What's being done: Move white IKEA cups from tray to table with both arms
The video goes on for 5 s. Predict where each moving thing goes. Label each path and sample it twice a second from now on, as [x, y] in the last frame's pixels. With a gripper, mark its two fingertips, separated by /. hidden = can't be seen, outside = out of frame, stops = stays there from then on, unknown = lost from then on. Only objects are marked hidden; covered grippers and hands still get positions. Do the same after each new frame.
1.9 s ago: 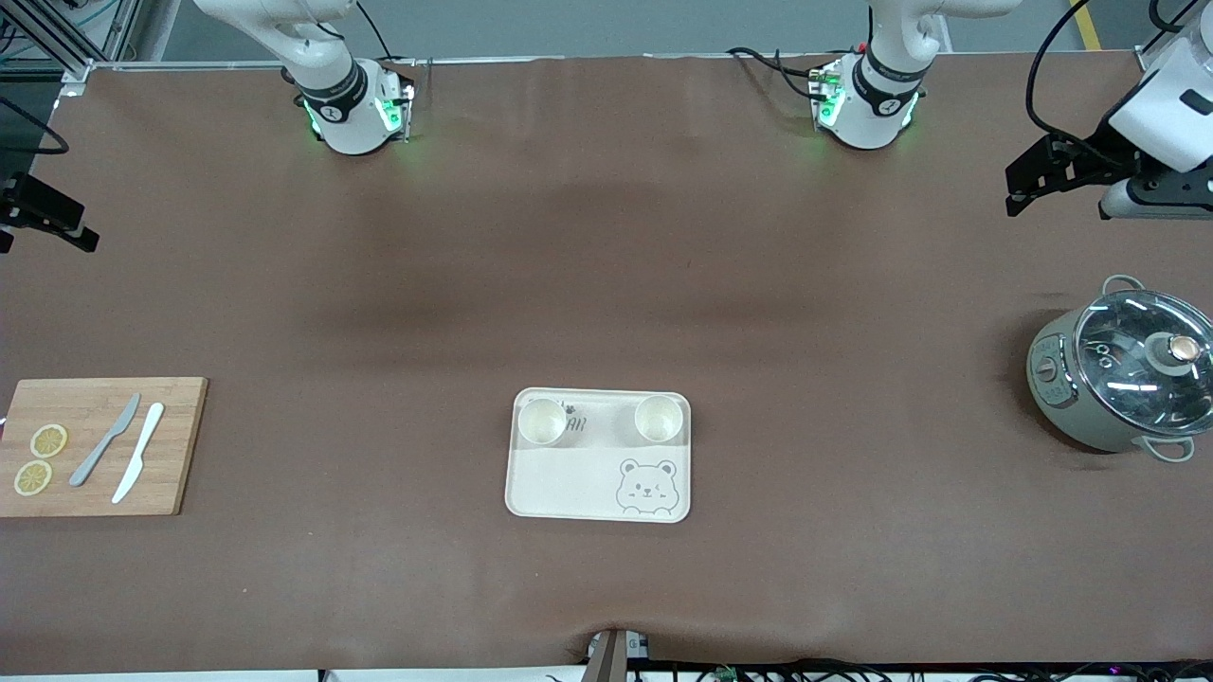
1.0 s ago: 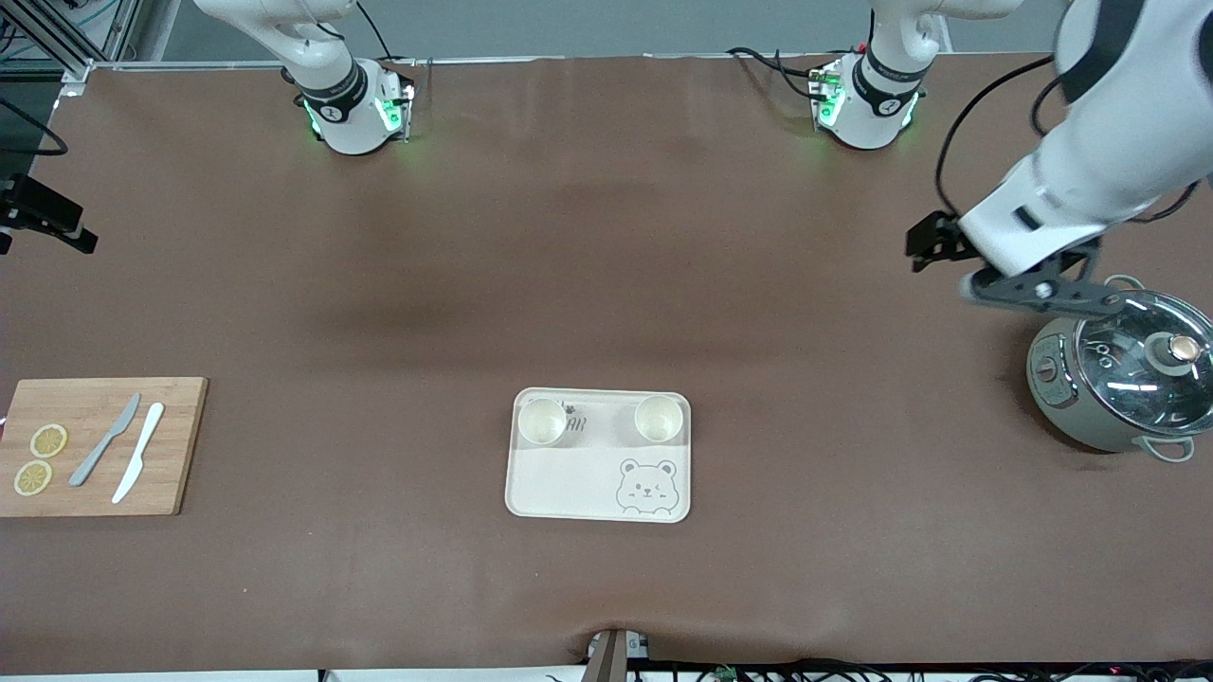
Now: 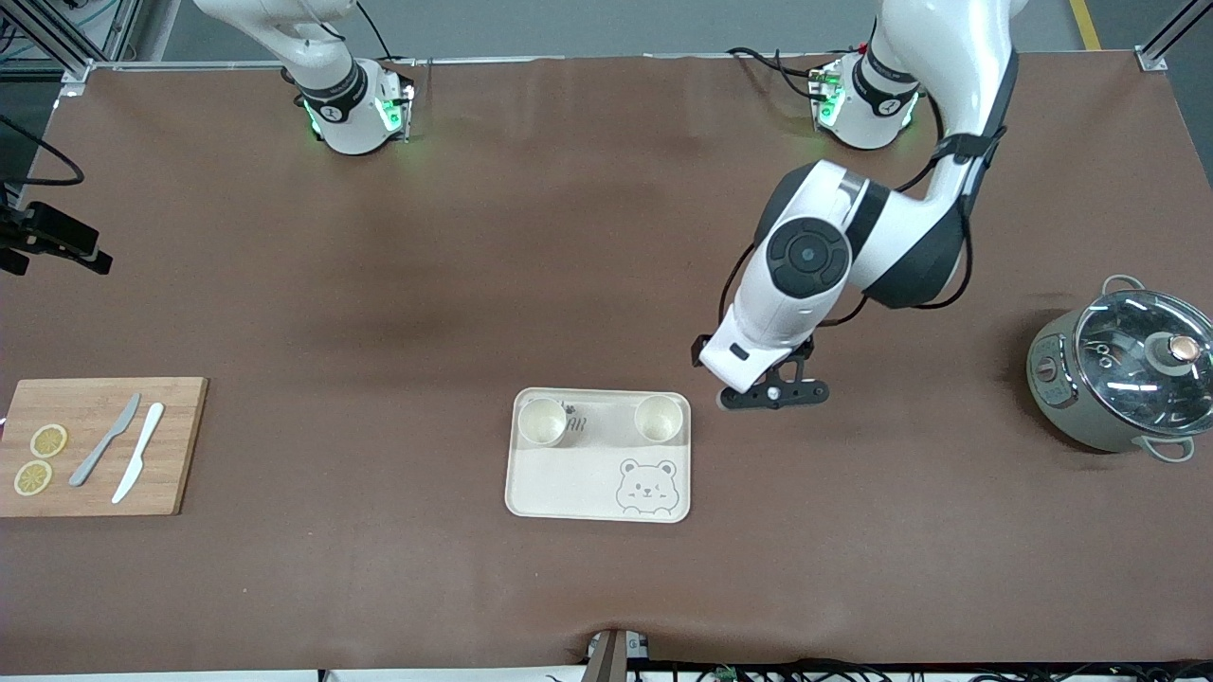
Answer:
white cup: [542, 421] [542, 421] [542, 421] [542, 421] [542, 421] [542, 421] [542, 421] [542, 421] [544, 424] [471, 424] [379, 402]
white cup: [658, 419] [658, 419] [658, 419] [658, 419] [663, 427] [709, 411] [767, 379] [826, 362] [872, 360] [924, 357] [915, 363]
robot's left gripper: [712, 364]/[774, 360] [669, 371]/[724, 365] [657, 409]/[705, 403] [665, 416]/[686, 413] [676, 423]/[678, 423] [724, 409]/[726, 409] [789, 371]/[790, 370] [846, 354]/[847, 353] [885, 350]/[886, 349] [948, 350]/[950, 349] [938, 362]/[940, 361]
robot's right gripper: [29, 267]/[106, 266] [60, 288]/[132, 287] [104, 312]/[170, 311] [155, 345]/[215, 345] [289, 414]/[342, 417] [414, 409]/[465, 416] [491, 401]/[538, 418] [515, 405]/[537, 414] [527, 414]/[528, 415] [461, 415]/[462, 415] [353, 400]/[354, 400]

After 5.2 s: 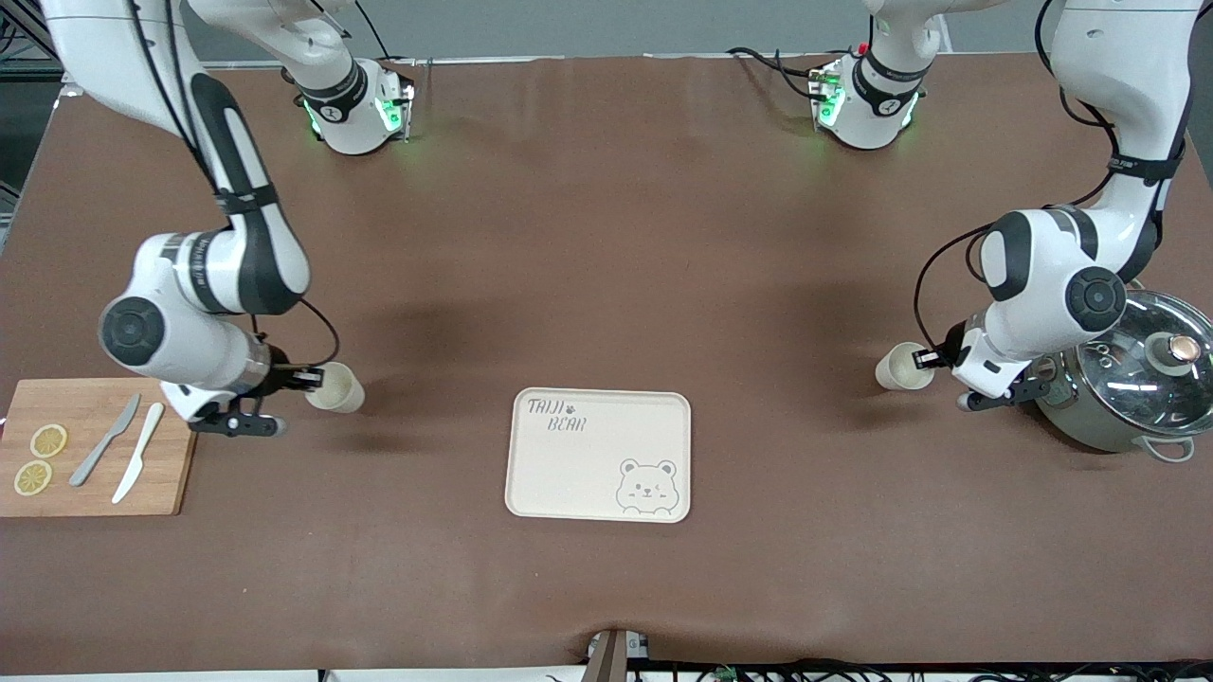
white cup: [336, 388] [279, 370] stops
robot's left gripper: [923, 365]/[924, 365] [910, 373]/[912, 372] [891, 382]/[918, 379] [895, 378]/[946, 371] [912, 352]/[968, 345] [933, 333]/[993, 325] [954, 296]/[1018, 288] [1012, 275]/[1083, 264] [1030, 262]/[1108, 254] [1043, 228]/[1129, 221] [1031, 204]/[1117, 198]
robot's right gripper: [312, 385]/[313, 385] [254, 367]/[254, 367] [254, 366]/[256, 366] [247, 370]/[267, 368] [192, 380]/[245, 373] [83, 411]/[152, 401] outside/[78, 297] [11, 295]/[93, 281] [18, 247]/[99, 234] outside/[75, 219] outside/[87, 220]

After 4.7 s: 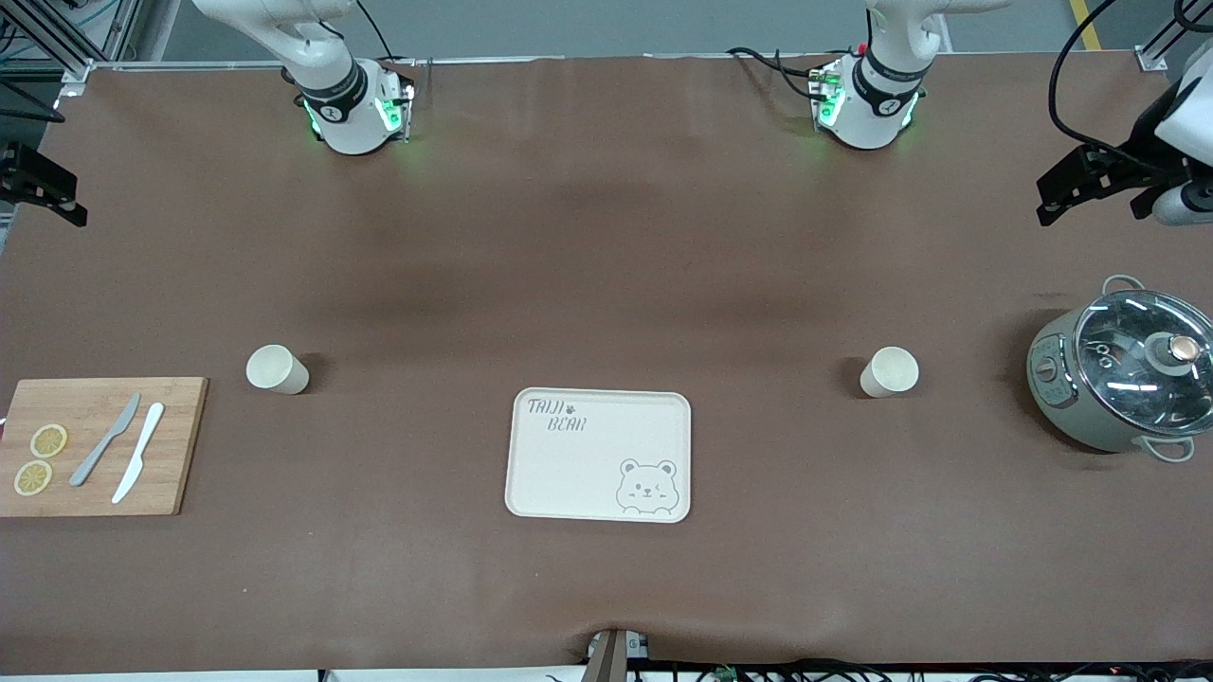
robot's left gripper: [1043, 220]/[1129, 214] [1031, 203]/[1116, 198] [1026, 205]/[1110, 200] [1012, 214]/[1092, 210] [1011, 217]/[1092, 213] [1016, 220]/[1097, 217] [1016, 226]/[1097, 223] [1033, 224]/[1115, 221] [1025, 210]/[1108, 208] [1025, 201]/[1107, 199] [1030, 201]/[1114, 199]
robot's right gripper: outside/[81, 219] outside/[86, 220] outside/[86, 220] outside/[85, 222] [9, 222]/[92, 223] stops

